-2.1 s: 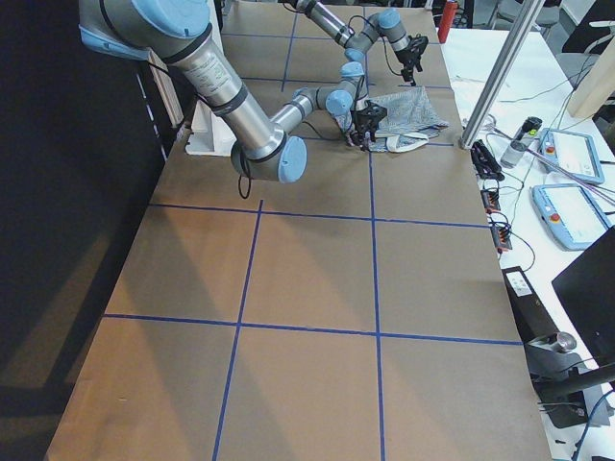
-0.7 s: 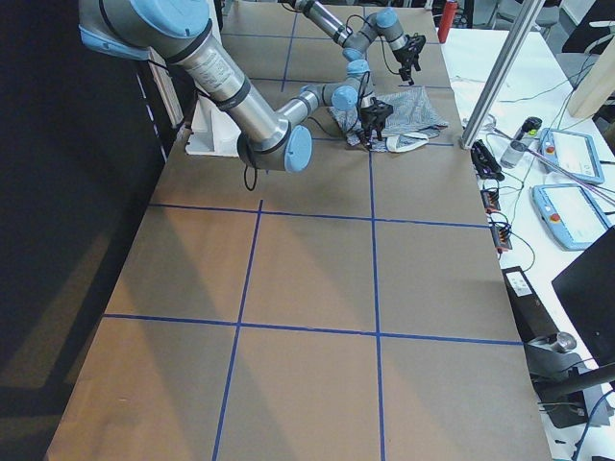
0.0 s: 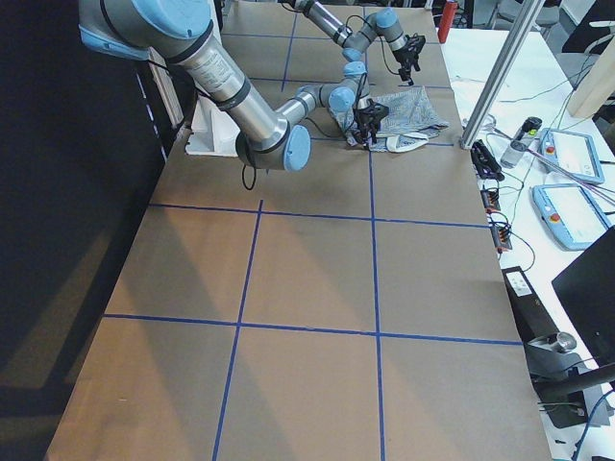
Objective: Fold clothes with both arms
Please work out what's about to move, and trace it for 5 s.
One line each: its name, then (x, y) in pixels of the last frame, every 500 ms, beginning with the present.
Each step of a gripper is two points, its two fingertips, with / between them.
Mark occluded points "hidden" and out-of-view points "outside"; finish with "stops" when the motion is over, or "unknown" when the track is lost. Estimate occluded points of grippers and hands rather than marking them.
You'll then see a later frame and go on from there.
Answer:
striped shirt with white collar: (392, 121) (385, 127) (377, 133) (370, 139) (362, 141) stops
robot's right gripper: (373, 144)/(366, 150) (370, 146)/(369, 147) (358, 151)/(357, 151) (324, 160)/(323, 161) (316, 157)/(311, 162) (312, 139)/(305, 152) (313, 137)/(311, 148) (311, 144)/(312, 150) (310, 149)/(312, 154) (311, 152)/(312, 154) (313, 153)/(313, 154)

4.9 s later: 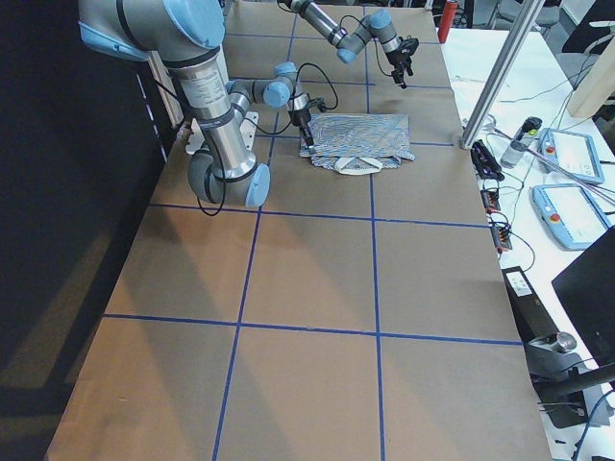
robot's right gripper: (313, 152)/(313, 153) (311, 161)/(312, 163) (310, 157)/(311, 159) (318, 146)/(320, 150) (324, 146)/(325, 149) (323, 149)/(324, 152) (322, 151)/(323, 153) (322, 152)/(322, 152) (319, 156)/(319, 156) (312, 163)/(312, 163) (316, 148)/(316, 158)

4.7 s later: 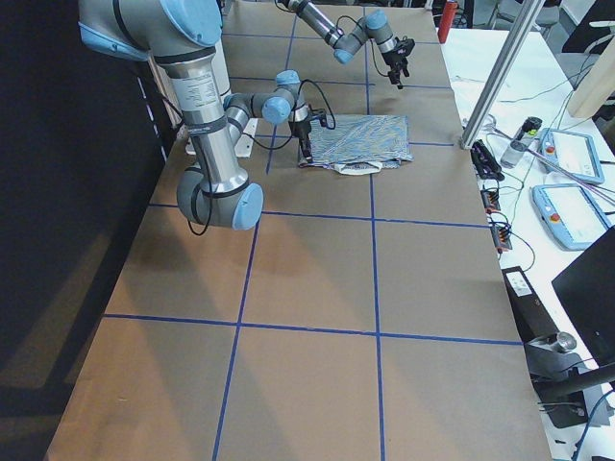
robot's left gripper: (407, 79)/(401, 90) (400, 79)/(394, 88) (360, 87)/(355, 91) (319, 105)/(319, 107) (307, 113)/(309, 115) (304, 115)/(306, 118) stops
robot's right gripper: (311, 160)/(311, 163) (319, 137)/(319, 151) (320, 124)/(317, 143) (320, 126)/(315, 146) (320, 127)/(315, 147) (321, 129)/(315, 149) (321, 129)/(315, 149) (321, 130)/(315, 149) (320, 138)/(312, 150) (318, 149)/(309, 158) (316, 155)/(306, 164)

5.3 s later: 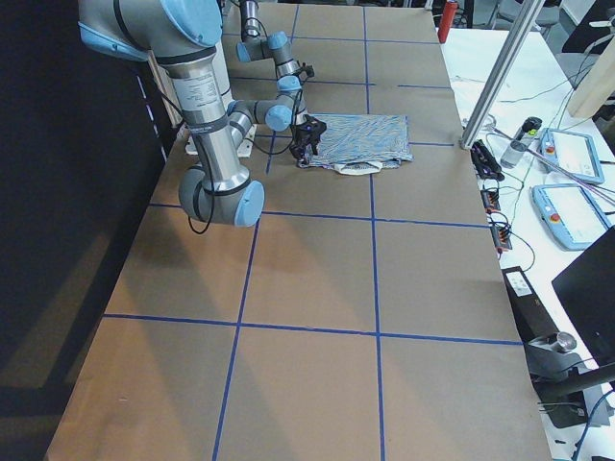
striped shirt with white collar: (355, 142) (354, 142) (345, 140) (336, 138) (330, 139) (328, 141) (334, 142) (340, 144) stops
robot's left gripper: (304, 119)/(304, 119) (304, 119)/(304, 119) (304, 118)/(304, 118) (297, 100)/(297, 101) (287, 78)/(287, 78) (312, 85)/(312, 85) (344, 91)/(344, 91) (365, 107)/(365, 107) (368, 110)/(368, 111) (372, 99)/(369, 108) (373, 96)/(369, 106)
robot's right gripper: (315, 156)/(305, 164) (313, 159)/(308, 163) (312, 159)/(311, 160) (303, 134)/(303, 135) (293, 122)/(292, 122) (313, 129)/(312, 130) (338, 139)/(338, 139) (350, 152)/(349, 153) (354, 153)/(353, 155) (363, 135)/(355, 148) (344, 132)/(338, 146)

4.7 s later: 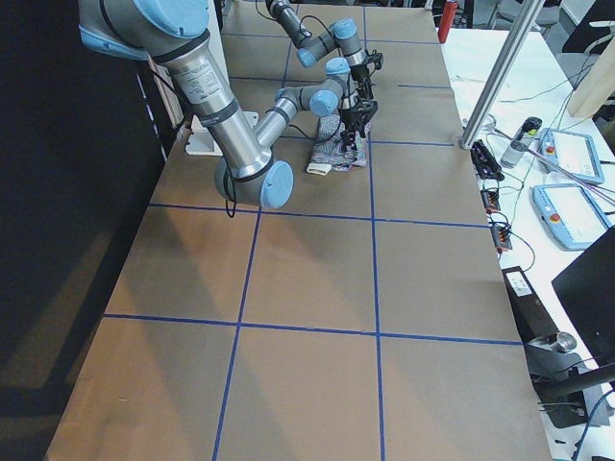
robot's left gripper: (373, 97)/(369, 107) (373, 96)/(369, 106) (373, 96)/(369, 106) (373, 97)/(369, 106) (370, 99)/(366, 109) (355, 112)/(351, 122) (350, 116)/(346, 128) (370, 115)/(369, 127) (397, 94)/(394, 107) (392, 83)/(386, 93) (382, 57)/(373, 67)
robot's right gripper: (358, 130)/(349, 145) (338, 136)/(333, 149) (344, 144)/(340, 156) (364, 149)/(360, 161) (394, 150)/(390, 162) (398, 147)/(394, 161) (397, 149)/(393, 163) (396, 152)/(392, 165) (394, 156)/(390, 169) (388, 167)/(385, 182) (373, 212)/(374, 232)

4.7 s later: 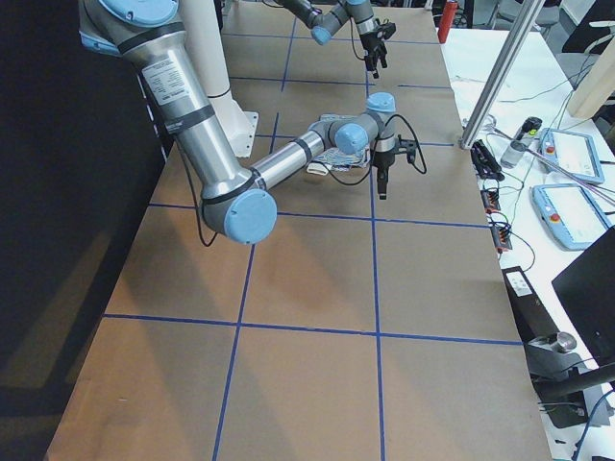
robot's left gripper: (386, 71)/(378, 81) (379, 53)/(370, 62) (374, 35)/(367, 45) (359, 11)/(355, 18) (345, 3)/(340, 9) (342, 1)/(337, 8) outside/(337, 5) stops
robot's right gripper: (384, 181)/(383, 198) (362, 244)/(363, 267) (344, 292)/(342, 320) (336, 302)/(332, 334) (329, 292)/(323, 324) (323, 288)/(316, 320) stops

